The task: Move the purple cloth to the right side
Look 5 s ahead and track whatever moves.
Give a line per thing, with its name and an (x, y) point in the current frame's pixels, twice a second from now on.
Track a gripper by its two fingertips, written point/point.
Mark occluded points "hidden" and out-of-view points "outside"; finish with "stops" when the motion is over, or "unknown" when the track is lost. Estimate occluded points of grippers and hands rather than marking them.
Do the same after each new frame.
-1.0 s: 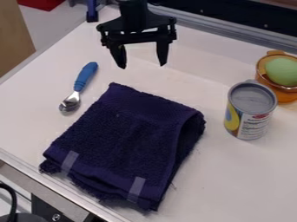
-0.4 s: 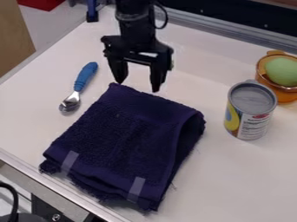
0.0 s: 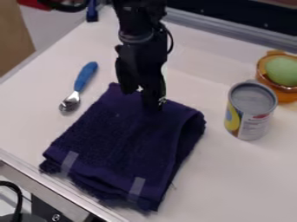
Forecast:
folded purple cloth: (125, 145) (125, 145) (125, 145) (126, 144) (131, 145) (138, 149) (141, 145) (134, 141) (133, 141) (136, 143) (145, 148)
black robot gripper: (127, 94)/(151, 113) (134, 105)/(139, 134) (138, 119)/(138, 147) (140, 135)/(141, 148) (142, 141)/(147, 147) (144, 143)/(152, 144) (144, 133)/(153, 131) (135, 129)/(143, 127) (132, 128)/(140, 124) (133, 128)/(139, 124) (141, 137)/(147, 132)

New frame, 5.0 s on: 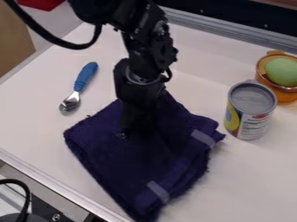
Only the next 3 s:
folded purple cloth: (145, 148) (166, 165) (177, 174) (185, 177) stops
black robot gripper: (141, 137)/(147, 132) (164, 153)/(169, 147) (176, 164)/(182, 158) (185, 170)/(194, 161) (182, 169)/(206, 142) (171, 150)/(210, 130) (144, 115)/(188, 112)

